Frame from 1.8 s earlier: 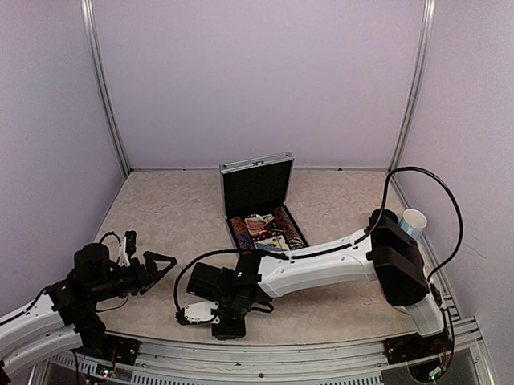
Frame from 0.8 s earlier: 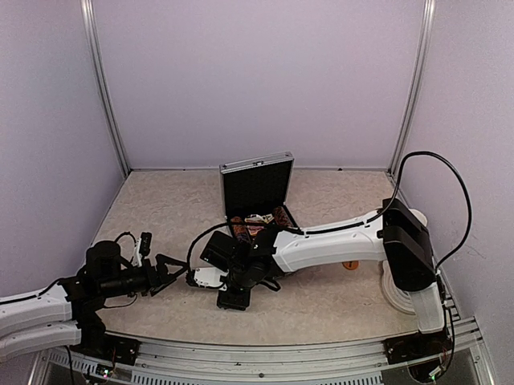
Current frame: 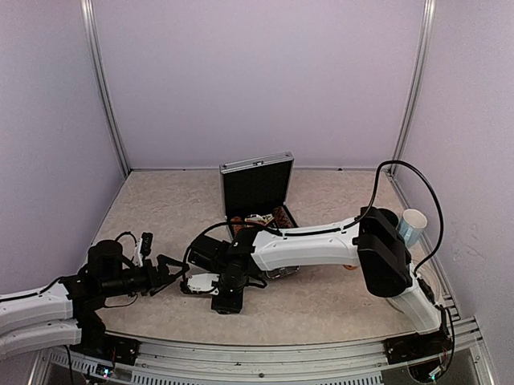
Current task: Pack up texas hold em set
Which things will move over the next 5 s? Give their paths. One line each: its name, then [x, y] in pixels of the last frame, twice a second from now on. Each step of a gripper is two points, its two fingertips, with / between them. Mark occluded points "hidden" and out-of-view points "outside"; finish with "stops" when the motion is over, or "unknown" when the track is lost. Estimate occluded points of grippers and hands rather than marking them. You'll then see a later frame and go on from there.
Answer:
robot's left gripper: [175, 277]/[188, 266] [175, 279]/[189, 269] [178, 274]/[190, 264] [182, 273]/[193, 263] [189, 272]/[198, 263] [194, 264]/[199, 257] [198, 260]/[201, 256] [205, 256]/[211, 253] [187, 260]/[195, 255] [169, 266]/[181, 255] [167, 268]/[178, 256]
robot's right gripper: [222, 313]/[224, 297] [222, 311]/[224, 298] [221, 301]/[223, 287] [225, 298]/[226, 284] [229, 298]/[231, 283] [227, 295]/[229, 280] [227, 295]/[229, 281] [232, 297]/[233, 283] [231, 306]/[234, 274] [238, 319]/[237, 288] [235, 332]/[233, 303]

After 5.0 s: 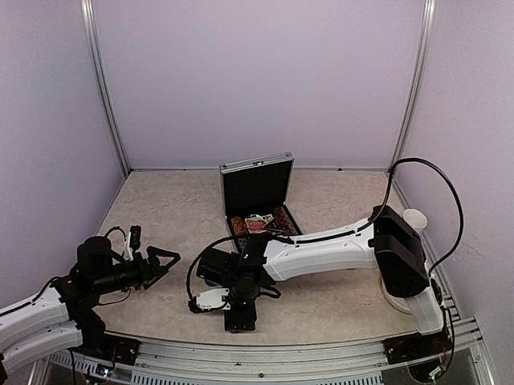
robot's left gripper: [167, 269]/[178, 256] [166, 271]/[177, 259] [166, 273]/[177, 260] [166, 273]/[178, 261] [166, 274]/[178, 262] [167, 275]/[179, 263] [167, 276]/[179, 263] [167, 275]/[179, 263] [168, 276]/[180, 263] [168, 276]/[180, 263] [170, 281]/[182, 268]
robot's right gripper: [234, 333]/[232, 305] [233, 335]/[231, 310] [235, 331]/[234, 316] [235, 328]/[234, 315] [245, 317]/[245, 297] [243, 321]/[243, 298] [241, 321]/[241, 299] [241, 320]/[242, 298] [240, 317]/[241, 299] [240, 314]/[241, 298] [235, 303]/[237, 286]

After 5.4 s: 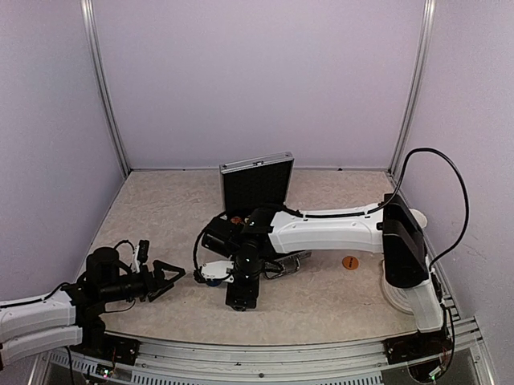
robot's left gripper: [172, 283]/[183, 271] [172, 280]/[183, 268] [173, 280]/[183, 268] [173, 281]/[183, 269] [173, 282]/[184, 270] [177, 286]/[188, 275] [180, 279]/[192, 268] [183, 277]/[196, 267] [183, 281]/[196, 271] [187, 287]/[201, 277] [188, 287]/[202, 276]
robot's right gripper: [237, 308]/[240, 280] [243, 313]/[246, 287] [241, 316]/[243, 292] [238, 315]/[239, 299] [237, 311]/[238, 300] [234, 309]/[235, 288] [242, 316]/[243, 293] [237, 311]/[238, 299] [233, 305]/[233, 295] [237, 314]/[238, 291] [238, 313]/[238, 296]

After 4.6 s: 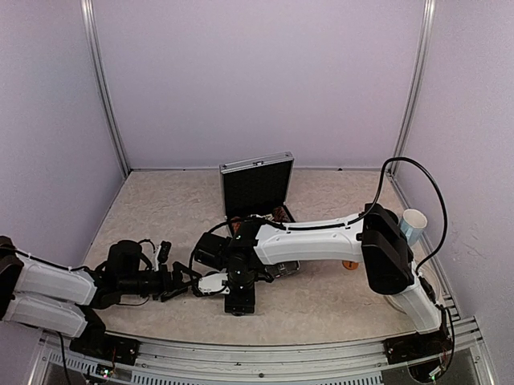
robot's left gripper: [187, 287]/[201, 277] [188, 285]/[202, 275] [188, 282]/[202, 273] [187, 285]/[201, 274] [182, 285]/[196, 274] [177, 287]/[191, 276] [177, 287]/[191, 276] [180, 283]/[193, 272] [173, 286]/[188, 274] stops
robot's right gripper: [237, 314]/[238, 291] [237, 311]/[237, 299] [237, 305]/[237, 295] [239, 312]/[240, 287] [234, 313]/[236, 292] [235, 310]/[237, 296] [234, 307]/[236, 296] [235, 300]/[236, 290] [238, 308]/[242, 282] [239, 304]/[241, 290] [238, 302]/[240, 291]

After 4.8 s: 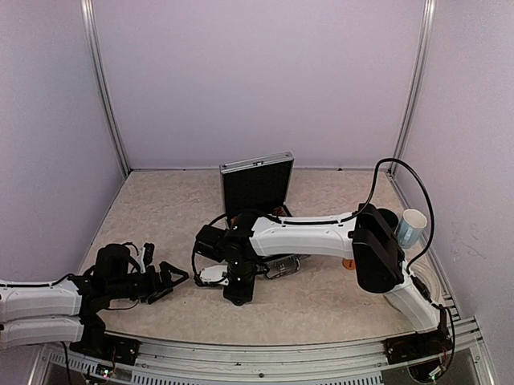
robot's left gripper: [172, 287]/[187, 275] [174, 287]/[189, 275] [183, 281]/[202, 273] [218, 279]/[248, 283] [227, 288]/[254, 297] [232, 296]/[256, 306] [235, 296]/[248, 302] [236, 295]/[254, 301] [237, 296]/[253, 303] stops
robot's right gripper: [239, 303]/[241, 292] [226, 285]/[228, 276] [251, 288]/[260, 262] [278, 247]/[303, 223] [285, 244]/[311, 221] [287, 240]/[312, 218] [285, 241]/[310, 219] [283, 246]/[308, 224] [284, 249]/[308, 228] [288, 252]/[312, 230] [288, 254]/[312, 233]

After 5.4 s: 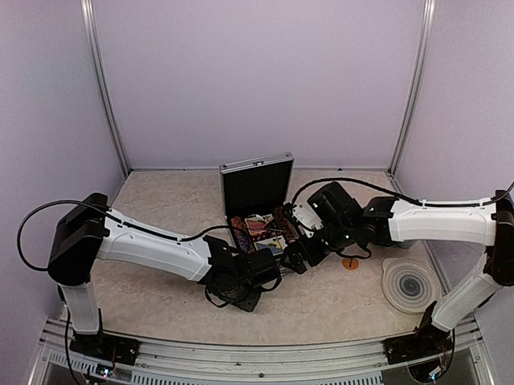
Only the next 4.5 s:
robot's left gripper: [238, 296]/[250, 301] [232, 293]/[249, 301] [236, 301]/[256, 310] [237, 300]/[254, 308] [238, 298]/[255, 306] [245, 294]/[257, 299] [247, 292]/[259, 297] [252, 293]/[263, 297] [258, 291]/[279, 300] [261, 293]/[281, 300]
robot's right gripper: [281, 262]/[306, 244] [277, 266]/[298, 257] [277, 267]/[296, 258] [278, 270]/[296, 262] [280, 275]/[297, 267] [281, 279]/[298, 270] [279, 276]/[296, 270] [283, 268]/[300, 266] [286, 276]/[303, 273] [292, 286]/[308, 284]

